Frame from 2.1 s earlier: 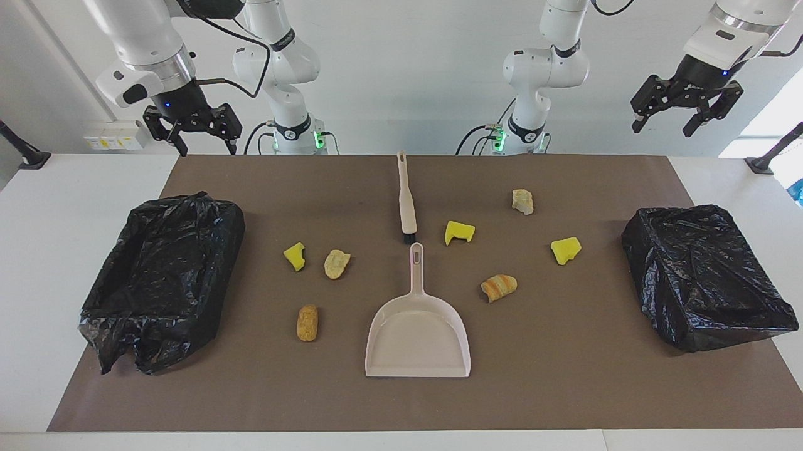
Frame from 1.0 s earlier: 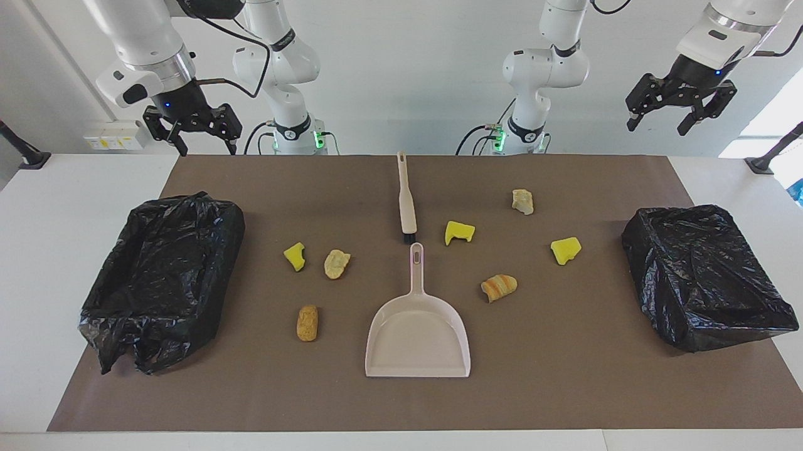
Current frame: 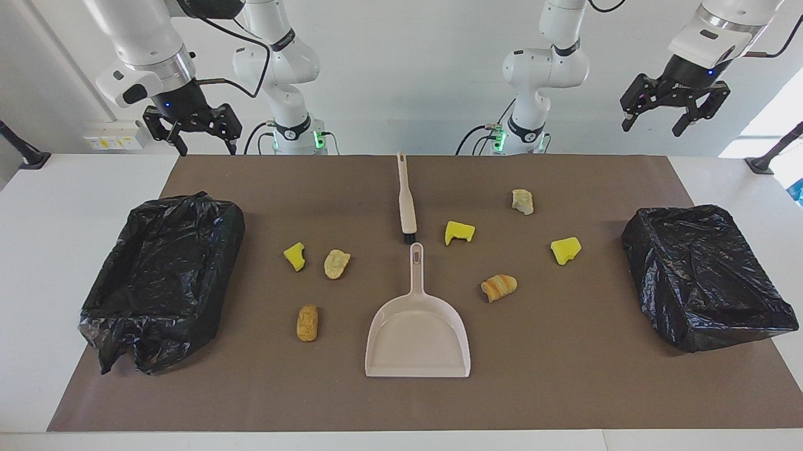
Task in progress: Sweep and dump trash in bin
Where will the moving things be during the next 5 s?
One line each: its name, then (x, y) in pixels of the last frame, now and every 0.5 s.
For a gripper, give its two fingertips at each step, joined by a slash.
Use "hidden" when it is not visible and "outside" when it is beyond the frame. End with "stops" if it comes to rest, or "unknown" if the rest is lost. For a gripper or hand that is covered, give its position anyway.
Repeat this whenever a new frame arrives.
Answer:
robot's left gripper: (629, 128)/(676, 132) (629, 128)/(676, 132) (629, 128)/(677, 132) (628, 129)/(675, 133) (621, 131)/(668, 136) (579, 140)/(625, 145) (491, 163)/(532, 167) (429, 165)/(464, 168) (392, 169)/(423, 172) (390, 174)/(416, 176) (405, 181)/(414, 181)
robot's right gripper: (187, 153)/(232, 152) (187, 153)/(232, 152) (187, 153)/(232, 152) (187, 153)/(232, 152) (187, 153)/(232, 152) (187, 153)/(232, 152) (178, 149)/(223, 149) (207, 186)/(250, 185) (260, 238)/(301, 238) (297, 255)/(337, 253) (362, 267)/(400, 267)

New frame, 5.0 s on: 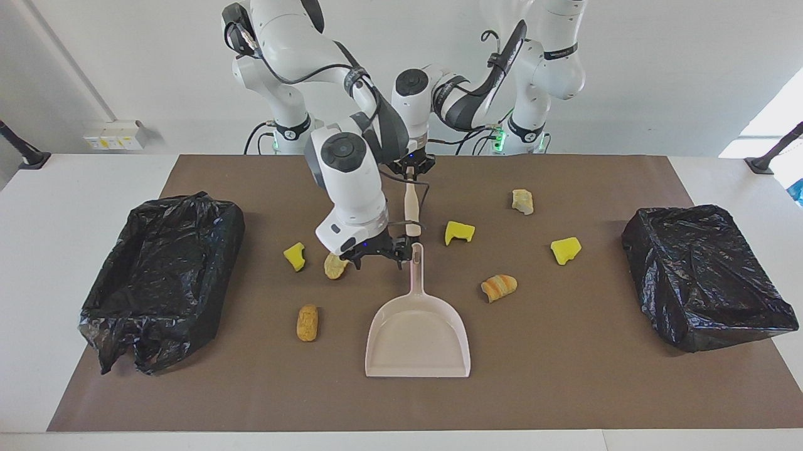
beige dustpan: (418, 331) (418, 331) (418, 331) (421, 331) (413, 319) (409, 298) (409, 277) (417, 273) (425, 268) stops
beige hand brush: (412, 205) (460, 227) (504, 229) (532, 214) (539, 199) (534, 187) (529, 173) (527, 186) (522, 211) (505, 227) (475, 232)
notched yellow sponge piece: (459, 232) (480, 231) (524, 232) (545, 223) (546, 217) (545, 221) (544, 226) (542, 231) (526, 250) (499, 268) (466, 277)
yellow sponge chunk: (566, 249) (566, 249) (566, 249) (566, 249) (566, 249) (566, 249) (566, 249) (566, 249) (563, 259) (559, 267) (557, 267)
pale bread chunk: (522, 200) (522, 200) (522, 200) (522, 200) (522, 200) (522, 200) (522, 200) (520, 209) (511, 228) (493, 245) (467, 254)
striped croissant piece: (498, 287) (498, 287) (498, 287) (498, 287) (498, 287) (498, 287) (498, 287) (498, 287) (498, 287) (491, 289) (474, 294)
robot's left gripper: (405, 181)/(413, 181) (443, 199)/(451, 197) (486, 204)/(494, 201) (513, 187)/(520, 182) (510, 181)/(516, 175) (508, 167)/(514, 161) (502, 155)/(508, 148) (497, 172)/(501, 166) (499, 196)/(505, 191) (495, 208)/(504, 206) (467, 205)/(476, 205)
robot's right gripper: (361, 267)/(400, 267) (387, 277)/(423, 277) (395, 273)/(430, 271) (404, 271)/(416, 270) (378, 264)/(390, 259) (350, 250)/(357, 240) (349, 261)/(352, 250) (364, 270)/(365, 259) (365, 260)/(368, 250) (373, 254)/(376, 244) (371, 255)/(374, 244)

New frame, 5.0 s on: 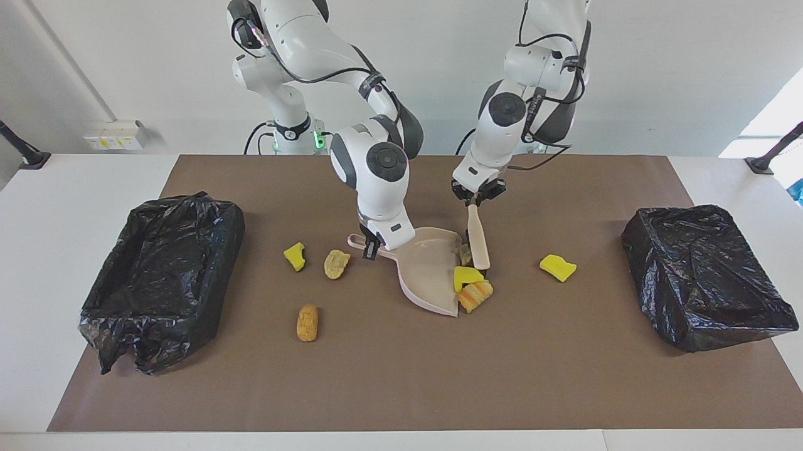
beige hand brush: (476, 232) (468, 217) (518, 206) (553, 224) (565, 244) (504, 242) (451, 226) (479, 238) (487, 252) (478, 263) (455, 246)
notched yellow sponge piece: (467, 277) (435, 284) (434, 284) (434, 284) (434, 284) (434, 285) (427, 294) (427, 294) (426, 295) (425, 296) (422, 290)
yellow sponge chunk: (557, 267) (557, 267) (557, 267) (556, 267) (549, 266) (486, 257) (428, 246) (437, 248) (438, 248) (439, 249) (429, 246)
pale bread chunk: (467, 254) (461, 253) (462, 265) (462, 265) (463, 263) (460, 264) (420, 271) (420, 271) (420, 271) (420, 271) (414, 268)
striped croissant piece: (474, 294) (470, 298) (470, 298) (470, 298) (470, 298) (470, 298) (470, 298) (470, 298) (465, 293) (455, 284) (436, 268)
robot's left gripper: (468, 205)/(477, 205) (435, 184)/(443, 185) (494, 167)/(503, 165) (559, 193)/(567, 189) (544, 220)/(553, 217) (492, 213)/(501, 213) (442, 195)/(451, 196) (469, 207)/(478, 207) (503, 235)/(513, 236) (487, 237)/(496, 239) (454, 216)/(463, 217)

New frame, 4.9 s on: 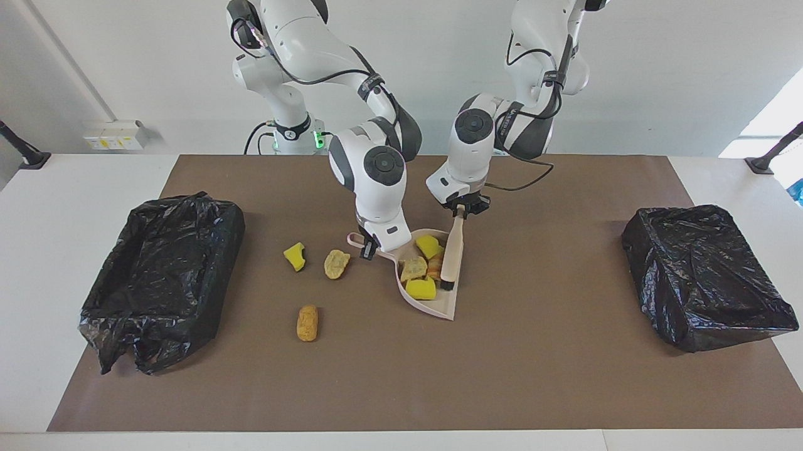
beige dustpan: (424, 268) (424, 268) (423, 273) (366, 279) (239, 259) (148, 233) (135, 235) (131, 236) (127, 229) (145, 217) (218, 245)
beige hand brush: (453, 247) (467, 244) (475, 226) (448, 199) (429, 184) stops
notched yellow sponge piece: (422, 289) (423, 291) (418, 294) (354, 300) (221, 282) (128, 254) (135, 262) (161, 272) (176, 279) (164, 284) (153, 286)
yellow sponge chunk: (429, 246) (430, 247) (430, 250) (381, 253) (264, 234) (173, 211) (169, 218) (179, 228) (184, 234) hidden (171, 243)
pale bread chunk: (414, 268) (414, 268) (410, 272) (351, 274) (224, 255) (134, 228) (149, 239) (170, 250) (180, 257) (172, 263) (164, 264)
striped croissant piece: (435, 268) (440, 268) (440, 273) (389, 279) (264, 260) (174, 236) (187, 248) (202, 254) stops
robot's left gripper: (456, 216)/(465, 218) (459, 213)/(468, 213) (463, 199)/(472, 197) (438, 175)/(447, 175) (421, 160)/(429, 159) (420, 158)/(428, 158) (423, 165)/(439, 165) (436, 182)/(468, 182) (511, 175)/(550, 179) (578, 142)/(623, 147) (589, 148)/(637, 152)
robot's right gripper: (370, 254)/(373, 244) (370, 254)/(373, 244) (367, 254)/(372, 244) (304, 251)/(311, 240) (175, 227)/(186, 216) (68, 194)/(80, 184) (57, 205)/(67, 194) (52, 209)/(60, 198) (57, 206)/(64, 193) (41, 158)/(51, 146) (163, 183)/(178, 176)

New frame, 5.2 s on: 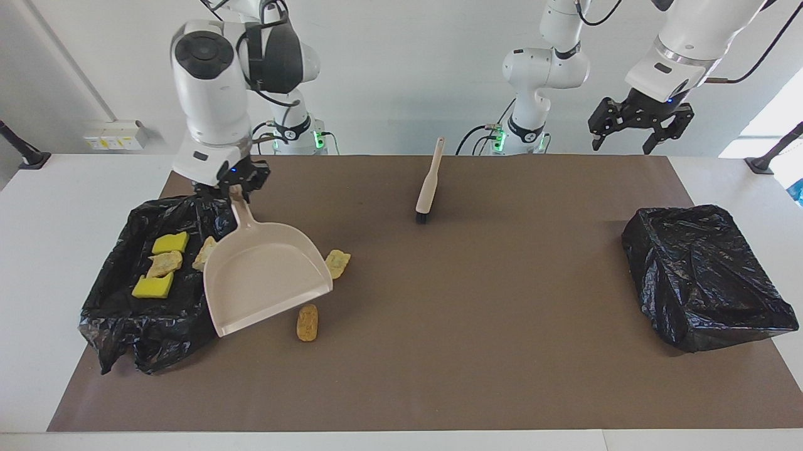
beige dustpan: (261, 271) (346, 311) (416, 323) (449, 320) (452, 318) (452, 318) (452, 318) (452, 318) (452, 318) (457, 318) (465, 317)
beige hand brush: (429, 187) (429, 187) (429, 187) hidden hidden hidden (429, 187) (429, 187) (429, 187) (421, 187) (410, 188)
robot's left gripper: (598, 147)/(645, 150) (615, 153)/(662, 155) (613, 154)/(661, 156) (614, 154)/(662, 156) (611, 154)/(659, 157) (605, 166)/(653, 170) (533, 223)/(577, 229) (456, 264)/(495, 267) (433, 278)/(468, 280) (440, 281)/(464, 283) (459, 280)/(472, 281)
robot's right gripper: (227, 203)/(242, 199) (332, 248)/(346, 248) (417, 261)/(429, 260) (437, 260)/(449, 259) (433, 260)/(456, 259) (391, 205)/(431, 206) (415, 155)/(449, 158) (423, 163)/(452, 167) (428, 166)/(456, 170) (436, 169)/(444, 171) (423, 166)/(431, 168)

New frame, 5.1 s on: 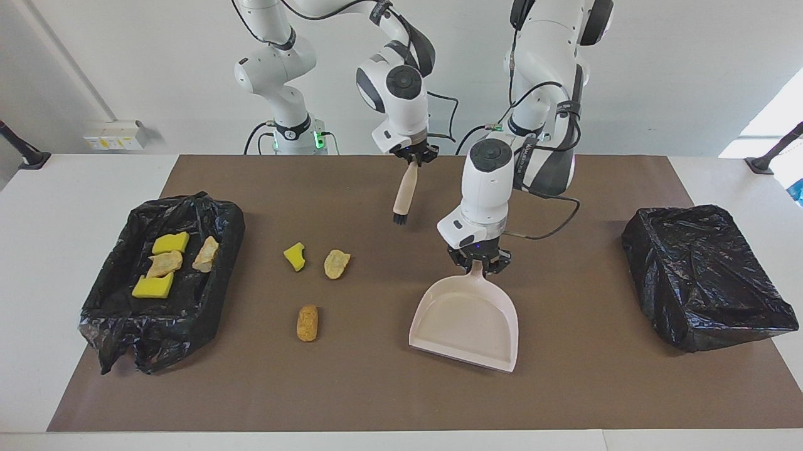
beige dustpan: (467, 317) (483, 307) (460, 282) (446, 271) (439, 257) (441, 253) (448, 253) stops
beige hand brush: (406, 188) (330, 218) (281, 230) (304, 239) (363, 241) (399, 229) (379, 231) (310, 274) (288, 306) (346, 281) (386, 263)
small yellow sponge piece: (295, 256) (295, 256) (295, 256) (318, 263) (377, 264) (415, 261) (410, 269) (405, 276) (405, 276) (409, 273) (412, 272)
oval bread piece: (336, 263) (336, 263) (336, 263) (340, 264) (391, 269) (417, 282) (428, 285) (432, 287) (434, 289) (442, 288) (447, 287)
golden brown nugget: (307, 323) (307, 323) (307, 323) (307, 323) (307, 323) (307, 323) (307, 323) (308, 323) (315, 326) (375, 305) (418, 289)
robot's left gripper: (470, 276)/(482, 279) (507, 273)/(517, 281) (495, 261)/(501, 271) (478, 252)/(483, 262) (472, 242)/(476, 252) (475, 239)/(478, 249) (482, 240)/(486, 250) stops
robot's right gripper: (411, 163)/(419, 165) (328, 188)/(338, 189) (269, 199)/(278, 200) (300, 211)/(309, 211) (364, 219)/(372, 218) (402, 207)/(410, 206) (378, 206)/(386, 205) (289, 253)/(299, 250) (267, 282)/(277, 279) (322, 264)/(331, 262) (386, 230)/(394, 227)

